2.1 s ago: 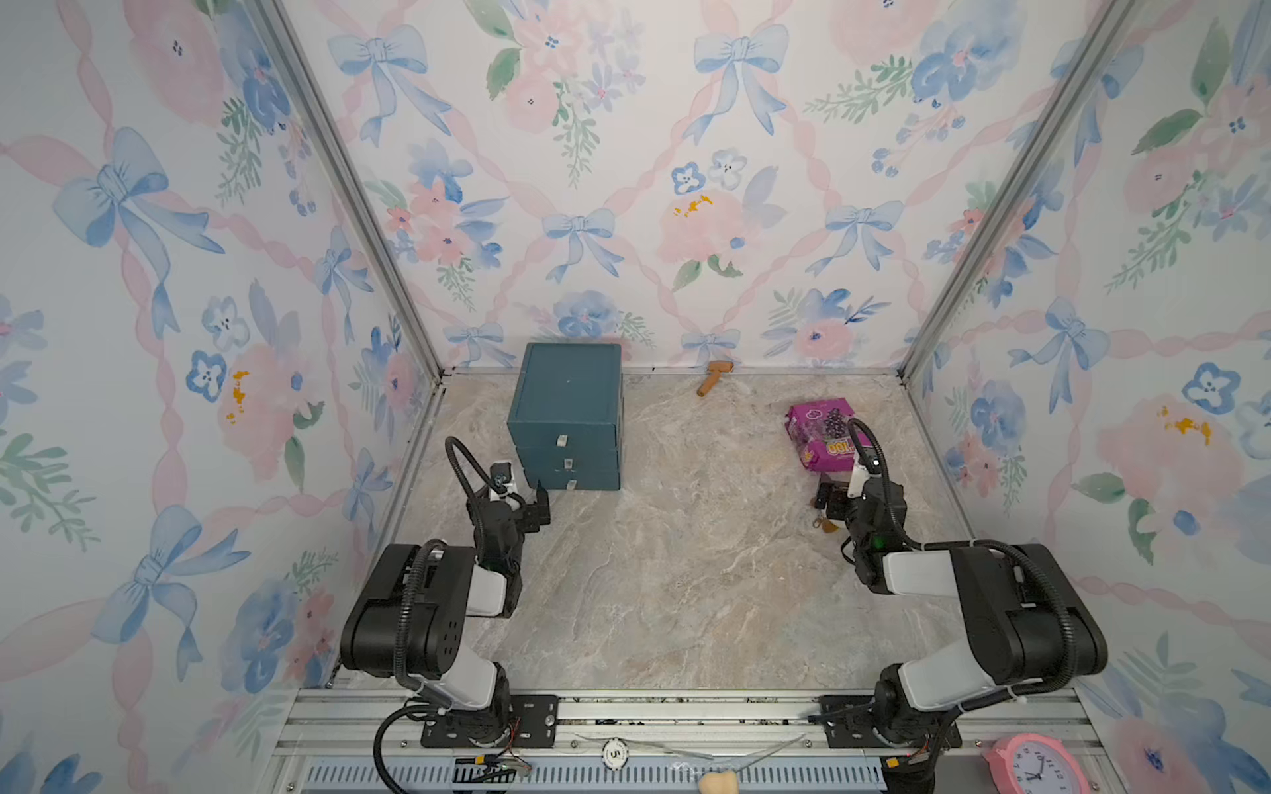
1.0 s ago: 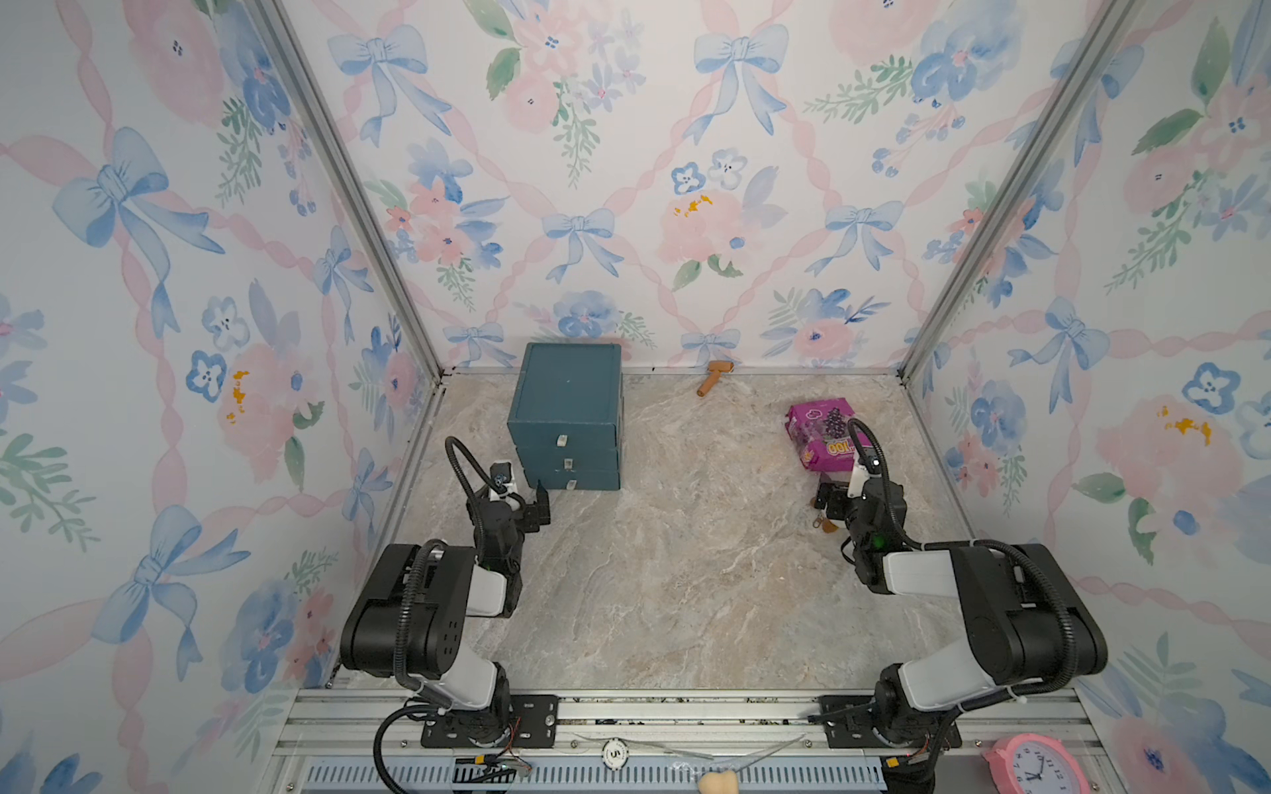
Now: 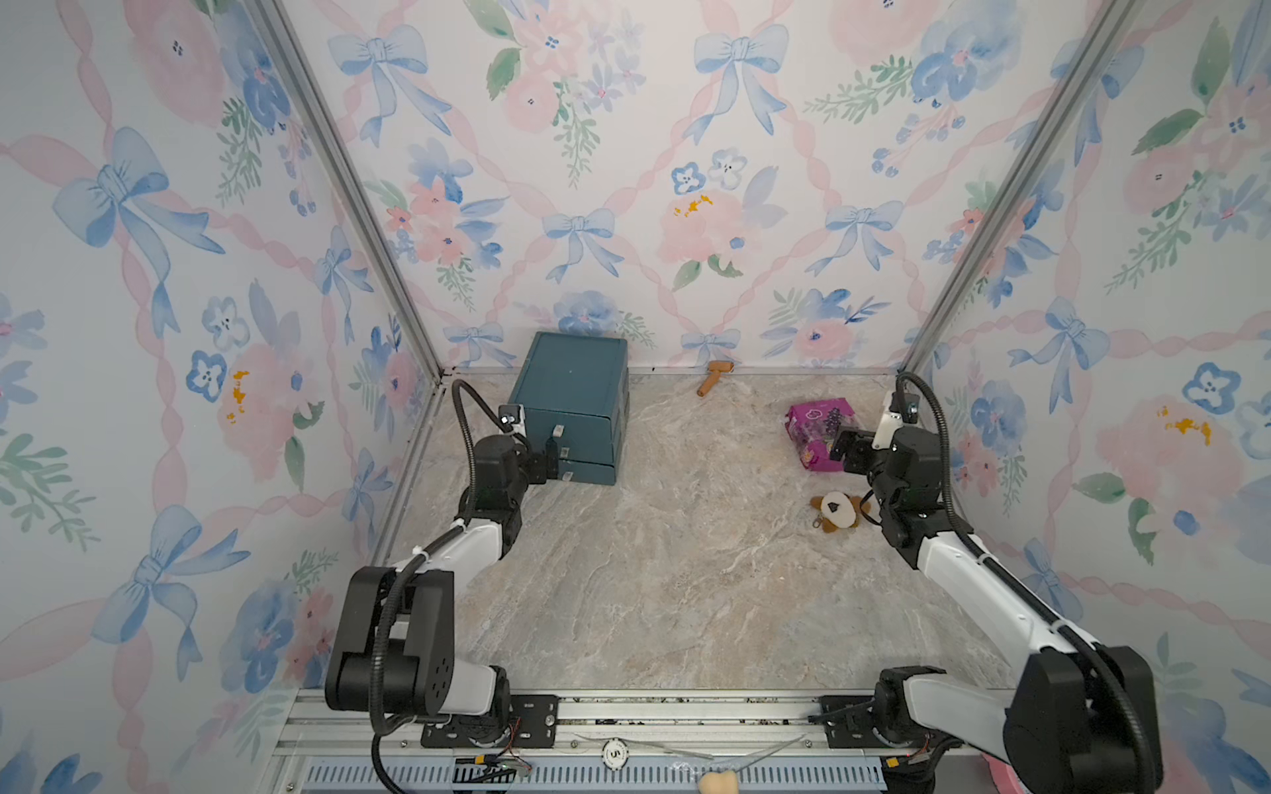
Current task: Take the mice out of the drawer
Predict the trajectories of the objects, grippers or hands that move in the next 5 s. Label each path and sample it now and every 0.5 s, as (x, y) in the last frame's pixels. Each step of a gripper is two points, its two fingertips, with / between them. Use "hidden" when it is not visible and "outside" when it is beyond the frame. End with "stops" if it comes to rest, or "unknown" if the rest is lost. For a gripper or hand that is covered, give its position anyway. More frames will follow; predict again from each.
teal drawer cabinet: (572, 405) (575, 390) (576, 387) (577, 387) (584, 389) (605, 397) (620, 405) (626, 409) (632, 412) (661, 429) (681, 449)
teal drawer: (570, 389) (573, 374) (574, 371) (575, 371) (583, 373) (605, 381) (620, 388) (626, 391) (632, 394) (657, 407) hidden
robot's left gripper: (503, 439)/(552, 440) (527, 428)/(573, 411) (564, 452)/(600, 427) (504, 367)/(550, 350) (515, 370)/(553, 360) (571, 411)/(610, 408) (598, 438)/(639, 436) (548, 350)/(594, 345) (561, 350)/(597, 345) (608, 408)/(646, 410) (612, 409)/(650, 406)
robot's right gripper: (838, 423)/(890, 431) (770, 435)/(807, 459) (725, 420)/(761, 443) (686, 362)/(728, 380) (611, 351)/(651, 364) (623, 372)/(663, 386) (641, 386)/(678, 392) (691, 391)/(730, 406) (688, 404)/(725, 424) (723, 396)/(758, 423) (716, 410)/(751, 433)

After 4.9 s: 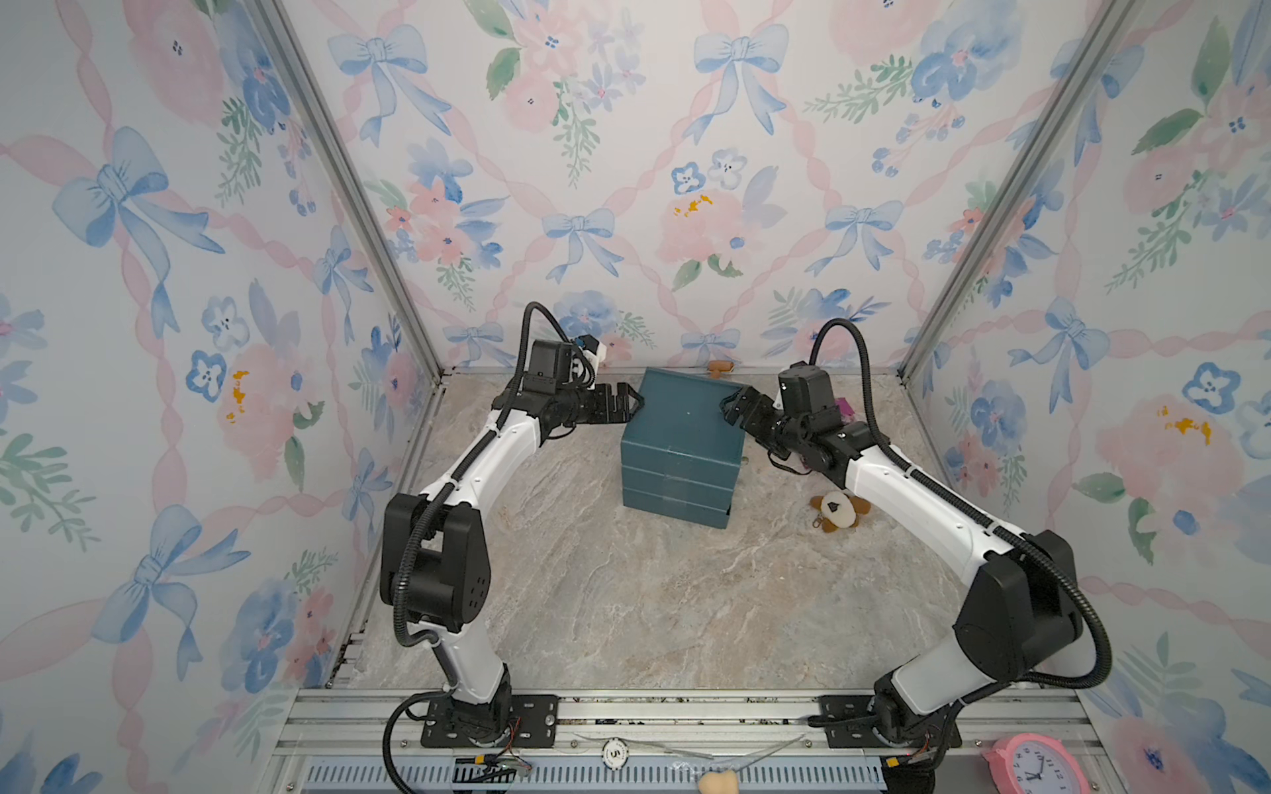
teal drawer cabinet: (685, 447) (662, 460) (631, 472) (597, 472) (584, 468) stops
teal drawer: hidden hidden hidden hidden hidden hidden hidden hidden (600, 451) (667, 455) (678, 457)
pink computer mouse: hidden hidden hidden hidden hidden hidden hidden hidden (638, 463) (695, 464) (706, 466)
robot's left gripper: (606, 406)/(644, 403) (612, 448)/(652, 442) (573, 477)/(618, 462) (532, 457)/(578, 439) (537, 404)/(593, 405) (608, 427)/(660, 436) (573, 429)/(626, 426) (572, 423)/(624, 416) (574, 419)/(625, 411) (577, 417)/(627, 411) (590, 418)/(640, 417)
robot's right gripper: (723, 404)/(757, 428) (682, 433)/(720, 447) (647, 465)/(688, 472) (603, 446)/(644, 451) (654, 427)/(693, 436) (668, 428)/(686, 441) (641, 438)/(649, 447) (643, 453)/(645, 456) (647, 452)/(647, 452) (723, 459)/(723, 459) (734, 443)/(746, 455)

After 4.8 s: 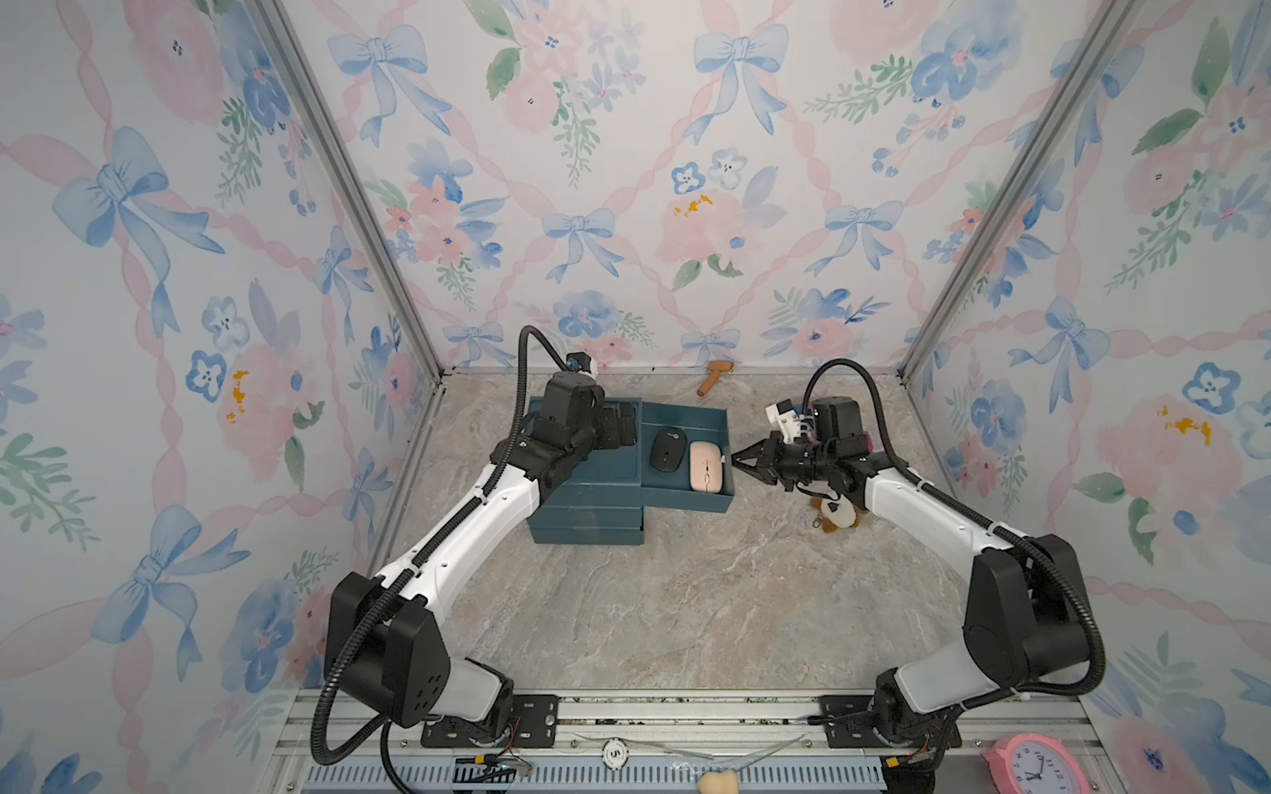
black computer mouse: (667, 449) (669, 450) (669, 451) (669, 451) (669, 451) (669, 451) hidden hidden (773, 508) (765, 503) (758, 498)
robot's left gripper: (585, 417)/(635, 414) (588, 419)/(638, 417) (582, 419)/(634, 418) (575, 428)/(626, 428) (570, 429)/(622, 429) (564, 433)/(617, 433) (564, 440)/(616, 440) (578, 446)/(629, 449) (588, 446)/(639, 448) (590, 424)/(641, 422) (590, 420)/(641, 418)
robot's right gripper: (731, 460)/(732, 461) (742, 406)/(766, 421) (665, 416)/(705, 427) (657, 430)/(696, 441) (651, 440)/(686, 448) (655, 441)/(684, 448) (666, 408)/(699, 413) (756, 490)/(790, 492) (787, 514)/(819, 518) (750, 494)/(777, 496) (743, 497)/(770, 501)

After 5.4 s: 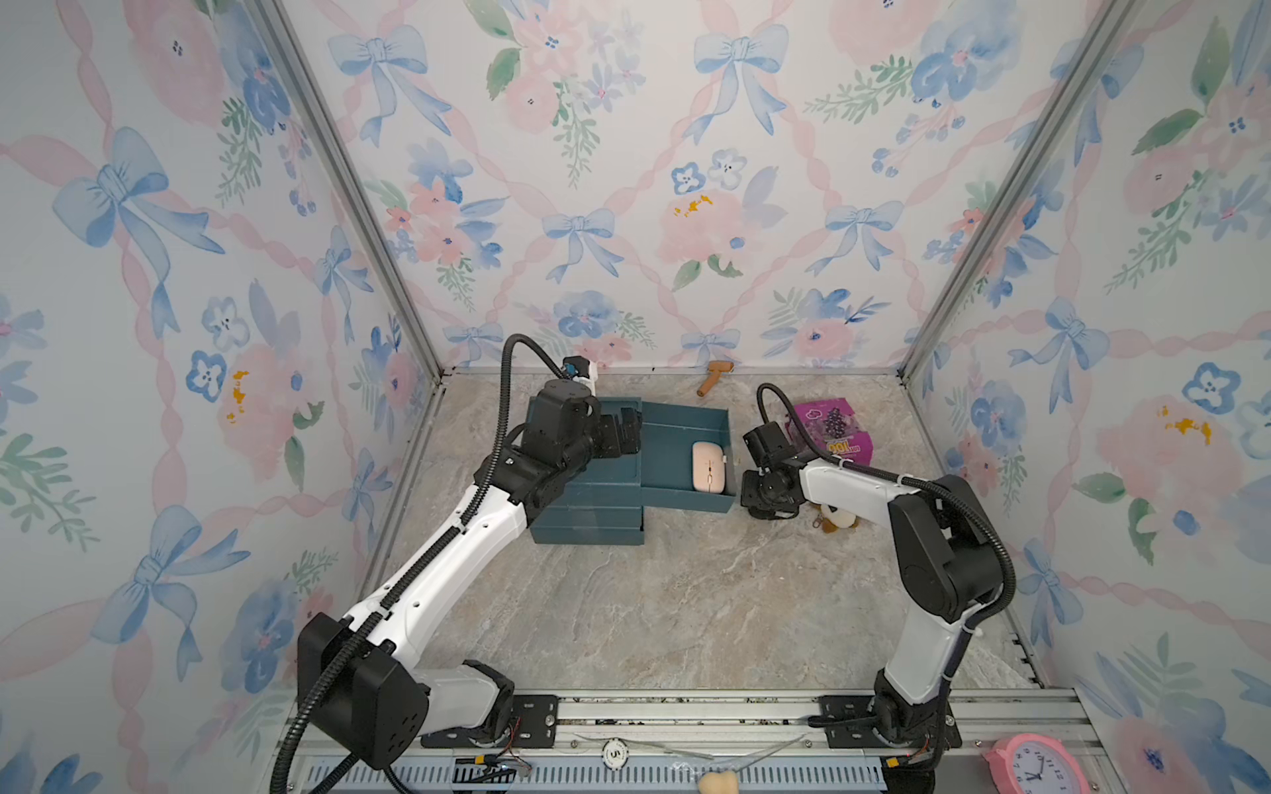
robot's left gripper: (590, 420)/(641, 417) (586, 425)/(637, 421) (584, 429)/(634, 426) (596, 450)/(646, 451) (589, 445)/(640, 448) (583, 432)/(636, 437) (579, 433)/(632, 434) (579, 427)/(633, 426) stops
robot's right gripper: (748, 495)/(774, 499) (749, 499)/(782, 502) (757, 467)/(803, 475) (766, 481)/(813, 493) (764, 466)/(812, 480) (748, 436)/(796, 448) (729, 420)/(775, 429) (704, 426)/(743, 432) (682, 445)/(719, 451) (673, 453)/(712, 459) (659, 449)/(695, 455)

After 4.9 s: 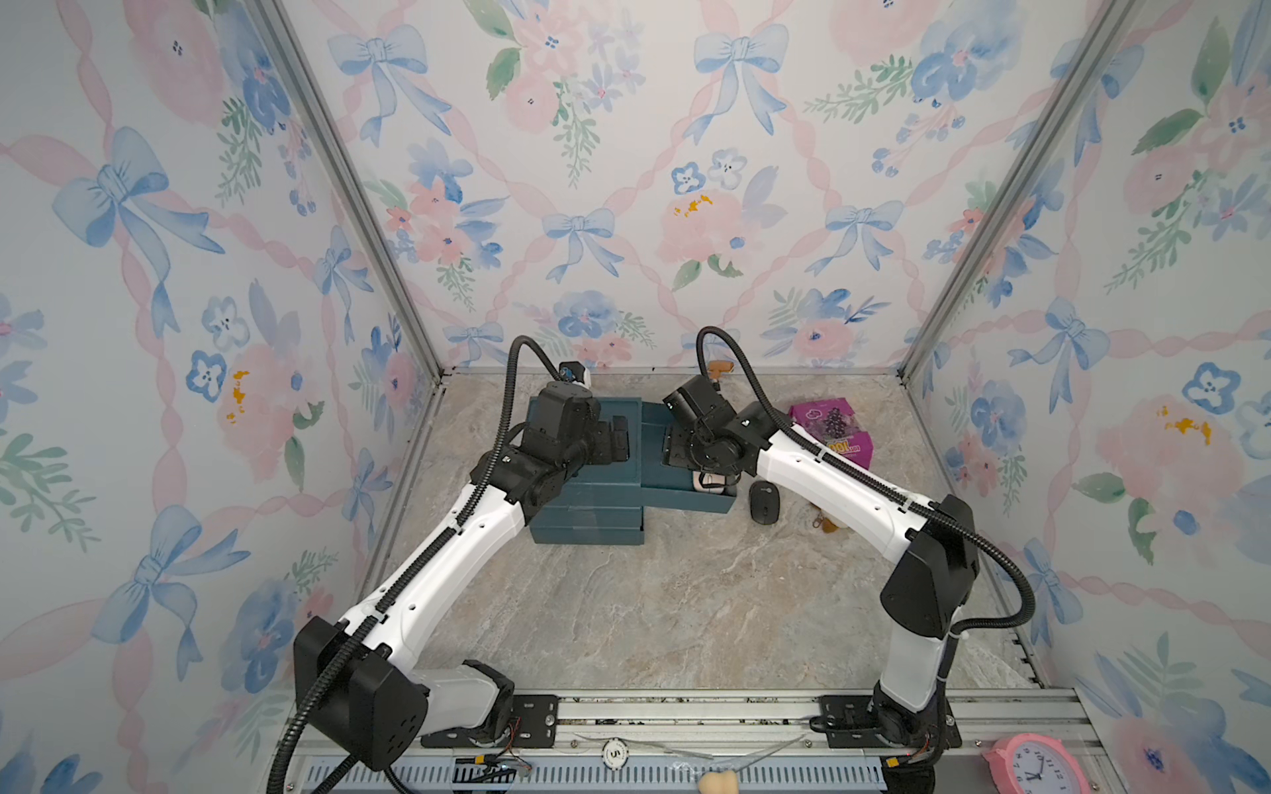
pink computer mouse: (709, 466) (709, 466) (706, 466) (695, 463) (683, 453) hidden (685, 451) (681, 449) (716, 465) (751, 481) (773, 495)
robot's right gripper: (666, 450)/(702, 456) (668, 442)/(713, 451) (669, 456)/(720, 470) (665, 454)/(712, 473) (643, 428)/(687, 446) (662, 442)/(702, 459) (669, 432)/(706, 448) (668, 437)/(700, 448) (665, 431)/(693, 436) (742, 413)/(774, 418) (753, 478)/(781, 482)

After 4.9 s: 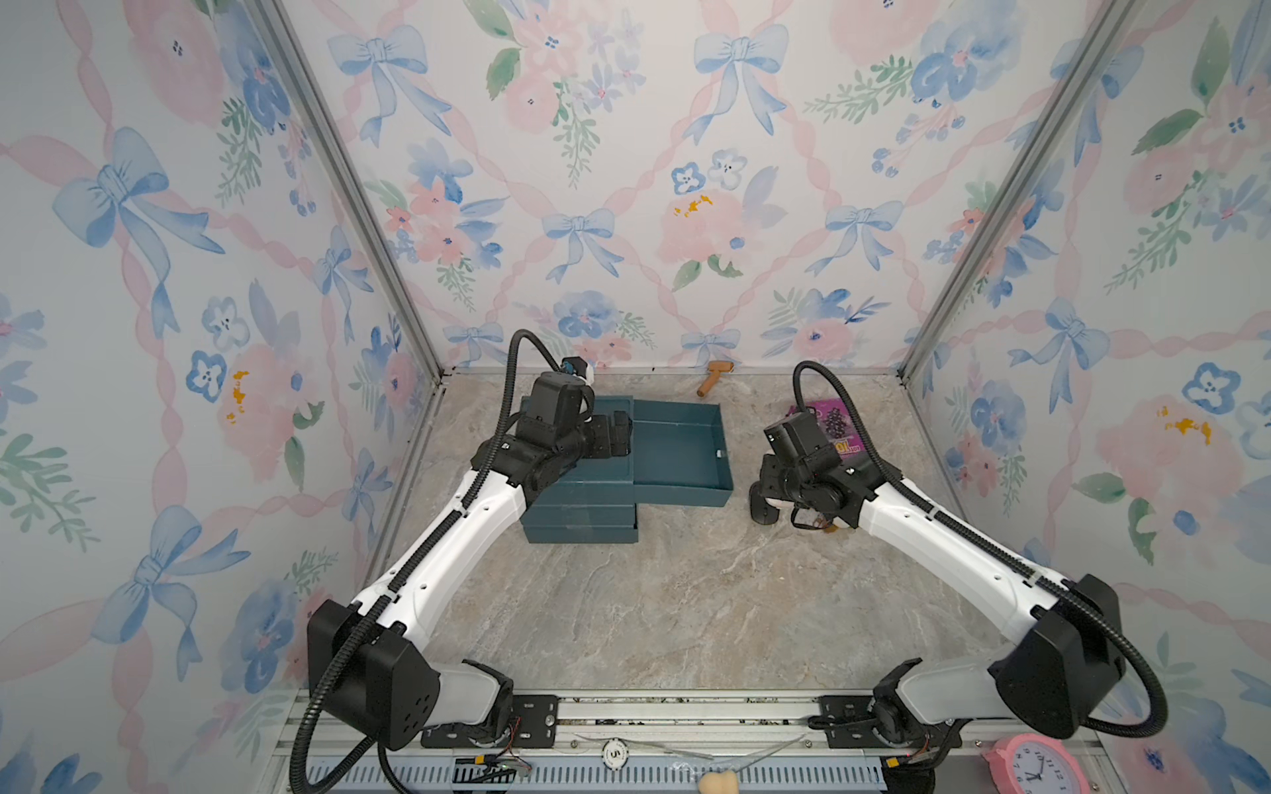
teal drawer: (677, 453) (677, 453) (677, 453) (677, 453) (669, 453) (667, 453) (665, 452) (654, 451) (643, 451) (604, 453) (588, 449)
pink computer mouse: (778, 494) (752, 499) (737, 498) stops
robot's left gripper: (580, 426)/(631, 425) (576, 424)/(627, 421) (573, 423)/(625, 420) (567, 421)/(620, 417) (566, 422)/(619, 418) (560, 419)/(613, 415) (480, 411)/(532, 395) (507, 437)/(550, 422) (529, 440)/(572, 431) (546, 445)/(588, 438) (524, 443)/(570, 433)
robot's right gripper: (765, 473)/(794, 477) (724, 494)/(750, 497) (720, 495)/(744, 498) (724, 494)/(748, 496) (718, 499)/(751, 501) (724, 476)/(763, 481) (744, 445)/(792, 455) (720, 456)/(763, 465) (697, 457)/(739, 464) (659, 451)/(699, 456) (644, 442)/(683, 449)

